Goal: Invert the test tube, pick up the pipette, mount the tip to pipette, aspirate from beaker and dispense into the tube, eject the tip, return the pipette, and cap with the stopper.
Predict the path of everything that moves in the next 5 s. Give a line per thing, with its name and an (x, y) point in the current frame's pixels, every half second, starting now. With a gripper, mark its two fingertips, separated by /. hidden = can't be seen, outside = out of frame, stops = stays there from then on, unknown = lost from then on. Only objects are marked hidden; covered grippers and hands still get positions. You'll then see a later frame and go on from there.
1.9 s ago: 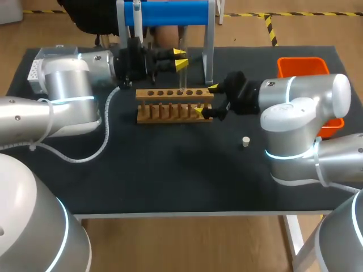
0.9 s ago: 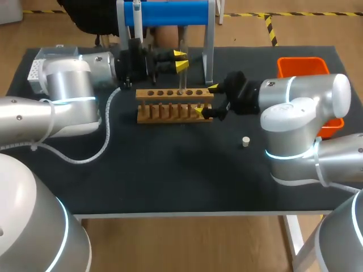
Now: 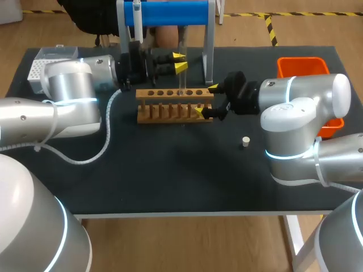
clear glass test tube: (183, 69) (182, 69) (181, 69) (181, 70) (181, 71) (180, 73) (180, 75) (179, 77) (179, 78) (179, 81) (179, 84)
robot's left gripper: (186, 58)/(187, 63) (186, 58)/(187, 62) (185, 57)/(186, 62) (185, 59)/(186, 63) (185, 60)/(186, 64) (185, 62)/(186, 67) (183, 63)/(184, 68) (183, 66)/(183, 70) (183, 68)/(183, 72) (182, 70)/(183, 74) (182, 73)/(183, 76)

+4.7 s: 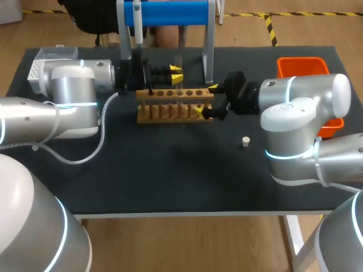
robot's left gripper: (182, 71)/(183, 75) (182, 74)/(183, 77) (182, 75)/(183, 78) (178, 66)/(181, 82) (156, 59)/(162, 78) (122, 67)/(132, 87) (116, 70)/(128, 90) (95, 71)/(110, 88) (33, 76)/(57, 89) (8, 78)/(35, 88) (5, 72)/(32, 81)

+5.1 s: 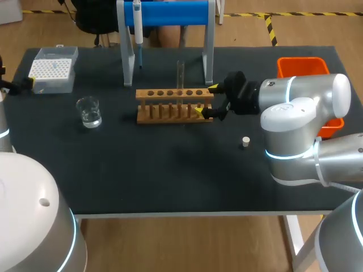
robot's left gripper: (6, 69)/(33, 78) (15, 61)/(40, 67) (23, 66)/(47, 72) (23, 66)/(47, 72) (23, 66)/(47, 71) (24, 66)/(48, 71) (30, 62)/(53, 67) (35, 60)/(57, 65) (40, 60)/(63, 65) (46, 61)/(58, 63) (48, 62)/(59, 64)

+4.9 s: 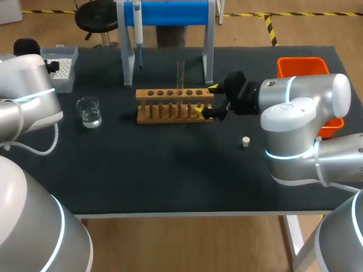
robot's left gripper: (48, 62)/(58, 63) (49, 62)/(60, 64) (49, 62)/(59, 64) (49, 62)/(59, 64) (50, 63)/(60, 64) (53, 63)/(57, 64) (54, 63)/(56, 63) (53, 61)/(55, 61) (52, 59)/(54, 60) (51, 57)/(53, 57) (50, 53)/(52, 54)

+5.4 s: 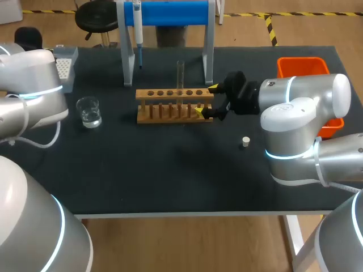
blue pipette tip: hidden hidden hidden hidden hidden (114, 66) (136, 72) (159, 80) (169, 86) stops
robot's left gripper: (50, 51)/(51, 51) (51, 46)/(53, 47) (63, 44)/(65, 45) (57, 45)/(58, 46) (77, 46)/(78, 47) (111, 53)/(112, 54) (140, 63)/(141, 65) (164, 70)/(164, 71) (173, 78)/(173, 79) stops

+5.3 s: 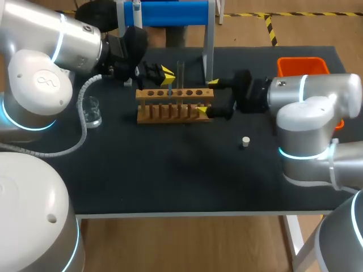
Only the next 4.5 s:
blue pipette tip: (170, 86) (170, 86) (170, 86) (170, 86) (170, 86) (170, 86) (170, 86) (170, 86) (172, 87) (194, 96)
robot's left gripper: (173, 76)/(174, 78) (173, 76)/(174, 78) (173, 76)/(174, 78) (173, 76)/(174, 78) (173, 76)/(174, 78) (173, 76)/(174, 78) (173, 76)/(174, 78) (174, 77)/(174, 79) (172, 73)/(175, 82) (169, 67)/(178, 89)
robot's right gripper: (196, 109)/(206, 87) (208, 109)/(212, 86) (205, 107)/(204, 84) (186, 103)/(186, 79) (171, 96)/(169, 76) (166, 93)/(165, 80) (163, 95)/(162, 83) (162, 89)/(162, 88) (164, 91)/(164, 90) (194, 101)/(194, 100)

